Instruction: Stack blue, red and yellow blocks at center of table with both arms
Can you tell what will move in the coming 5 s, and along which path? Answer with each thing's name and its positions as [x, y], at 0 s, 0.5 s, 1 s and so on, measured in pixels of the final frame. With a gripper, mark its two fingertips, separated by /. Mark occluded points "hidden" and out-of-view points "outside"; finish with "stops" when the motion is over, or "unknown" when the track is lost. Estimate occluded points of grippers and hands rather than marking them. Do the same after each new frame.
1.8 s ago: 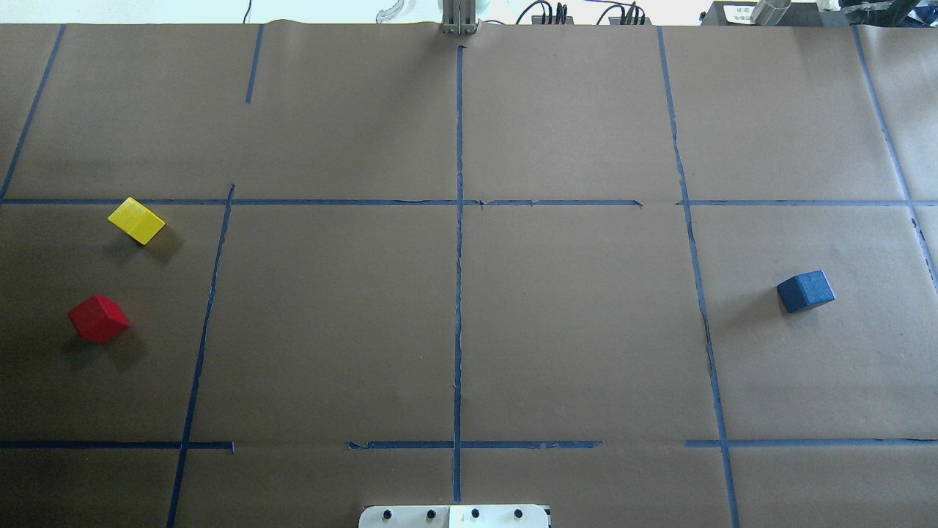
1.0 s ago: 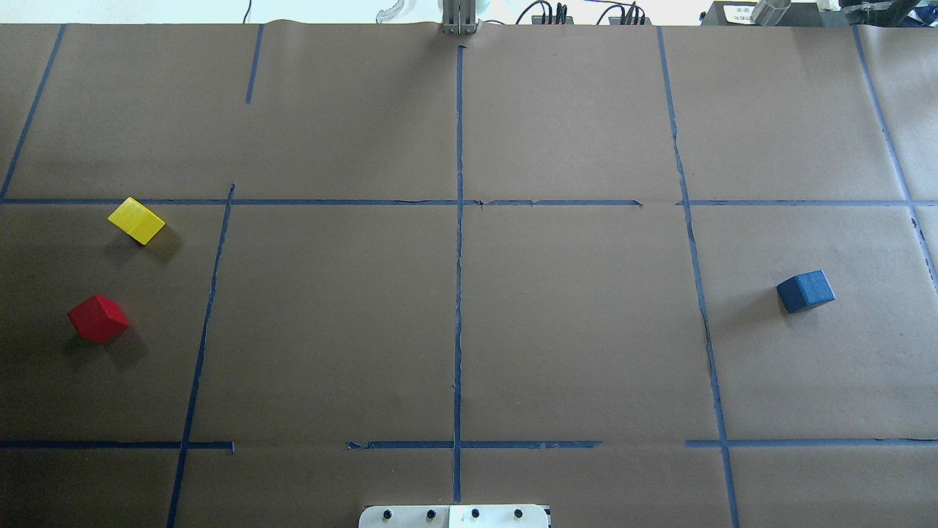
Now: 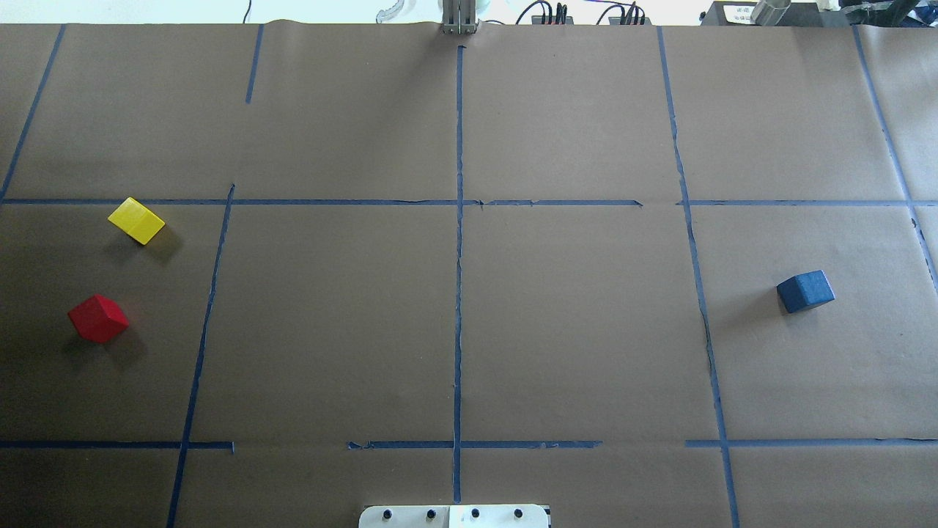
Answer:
blue block: [805, 292] [805, 292] [805, 292] [805, 292] [803, 292] [800, 293] [702, 272] [589, 260] [492, 260] [460, 286] [458, 292]
robot's right gripper: outside [878, 266]/[921, 248] [814, 265]/[863, 245] [792, 273]/[843, 261] [789, 289]/[838, 278] [786, 299]/[819, 290] [673, 269]/[703, 265] [526, 257]/[558, 259] [458, 269]/[490, 273] [448, 287]/[479, 291] [440, 292]/[481, 296]

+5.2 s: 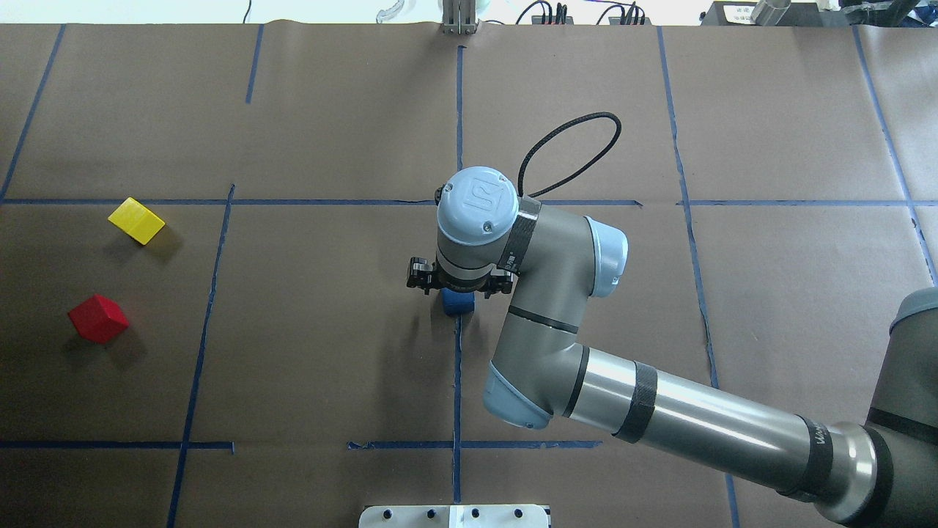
robot's left gripper: outside outside outside/[37, 302] [45, 295]/[92, 319] [66, 288]/[100, 327] [65, 284]/[96, 325] [68, 286]/[99, 326] [73, 287]/[103, 327] [75, 290]/[104, 330] [78, 299]/[107, 339] [100, 311]/[118, 337]
robot's right gripper: [434, 290]/[485, 293] [451, 260]/[507, 264] [538, 245]/[596, 252] [556, 249]/[614, 255] stops

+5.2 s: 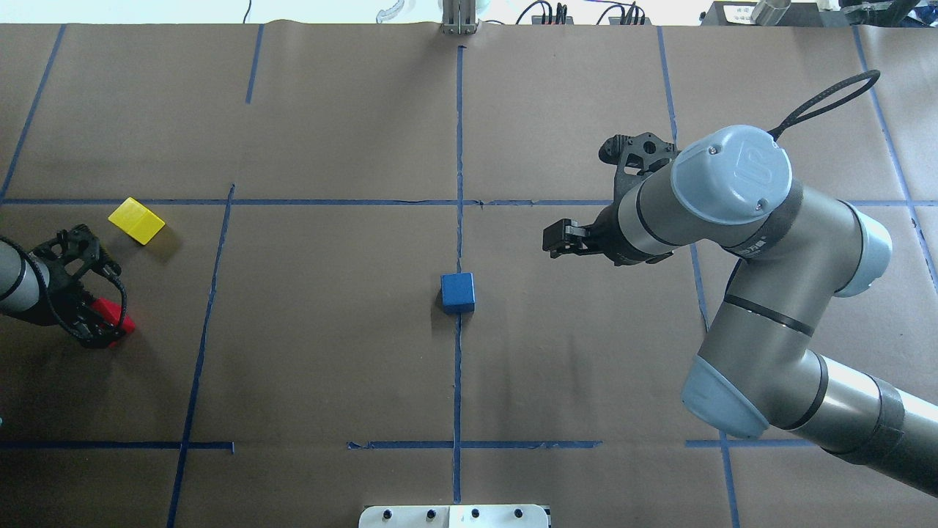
red block: [107, 320] [208, 304] [323, 293] [426, 293] [449, 293] [454, 288] stops
robot's left gripper: [108, 311]/[125, 334] [210, 291]/[237, 304] [339, 293]/[372, 301] [413, 294]/[448, 296] [436, 292]/[470, 293] [441, 287]/[474, 288] [443, 285]/[476, 285] [442, 285]/[476, 285] [438, 284]/[487, 285] [425, 254]/[486, 253] [309, 208]/[368, 217]
robot's right gripper: [556, 251]/[614, 258] [581, 254]/[640, 261] [653, 238]/[712, 245] [707, 240]/[767, 243] [710, 241]/[770, 244] [711, 242]/[771, 244] [711, 242]/[771, 245] [710, 242]/[770, 245] [709, 242]/[769, 245] [710, 242]/[770, 245] [730, 236]/[790, 241]

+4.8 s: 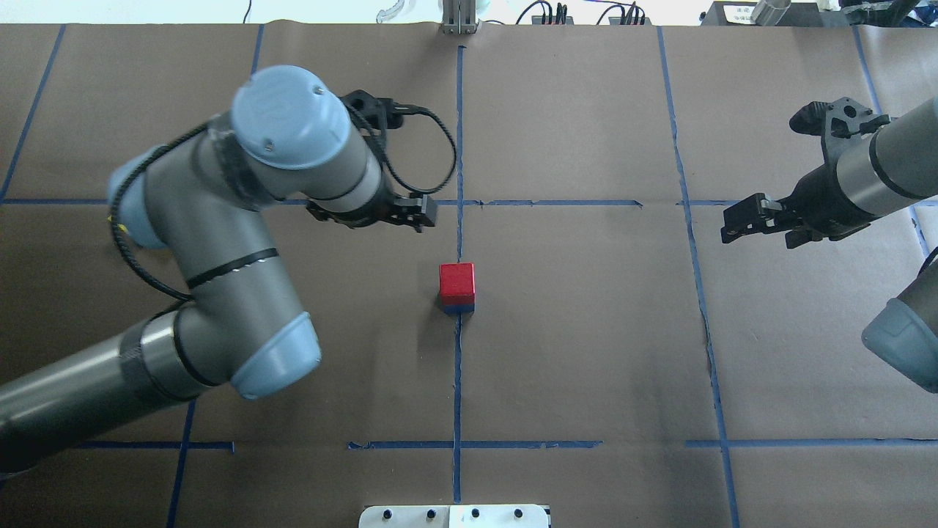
yellow block: hidden [136, 220] [136, 220] [136, 220] [136, 220] [136, 220] [136, 221] [139, 221] [155, 208] [245, 224] [397, 278]
robot's left gripper: [359, 224]/[419, 227] [213, 182]/[267, 203] [125, 179]/[172, 202] [115, 192]/[158, 212] [113, 201]/[155, 219] [117, 207]/[158, 226] [121, 215]/[160, 233] [131, 220]/[156, 231] [167, 200]/[195, 208] [287, 247]/[320, 249] [392, 289]/[430, 288]
robot's right gripper: [722, 238]/[781, 242] [739, 236]/[798, 241] [740, 237]/[800, 241] [738, 236]/[798, 241] [737, 236]/[797, 240] [737, 236]/[797, 240] [737, 236]/[797, 241] [736, 236]/[796, 241] [734, 235]/[794, 240] [738, 231]/[797, 236] [742, 229]/[801, 234]

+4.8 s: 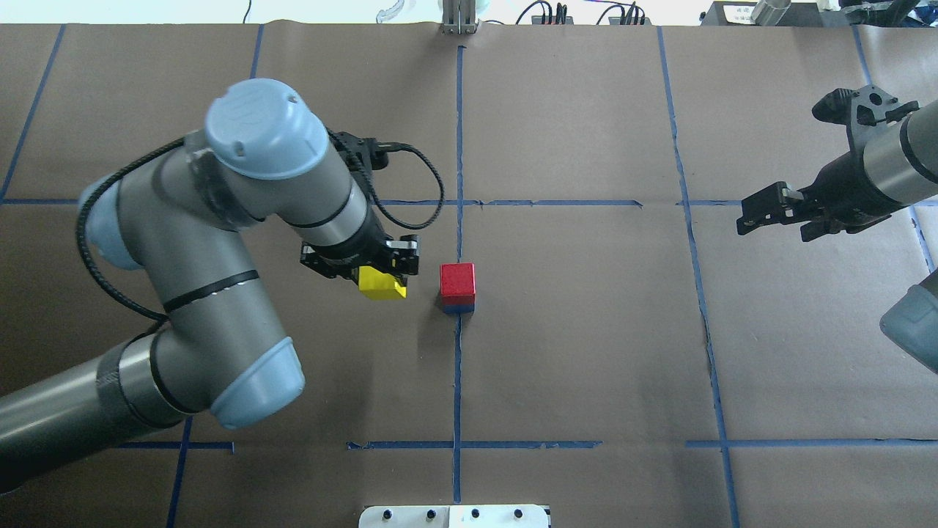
yellow block: [383, 279] [426, 278] [455, 277] stops
robot's left gripper: [363, 281]/[400, 280] [428, 285]/[465, 285] [440, 282]/[476, 282] [440, 283]/[476, 281] [440, 282]/[476, 280] [441, 282]/[477, 280] [437, 283]/[483, 281] [426, 271]/[490, 268] [288, 247]/[353, 257] [49, 215]/[109, 236] outside
robot's right gripper: [740, 228]/[800, 234] [744, 229]/[804, 235] [745, 230]/[805, 236] [745, 231]/[805, 237] [745, 231]/[805, 237] [745, 231]/[805, 237] [745, 231]/[805, 237] [746, 229]/[806, 236] [800, 208]/[860, 213] [933, 215]/outside outside

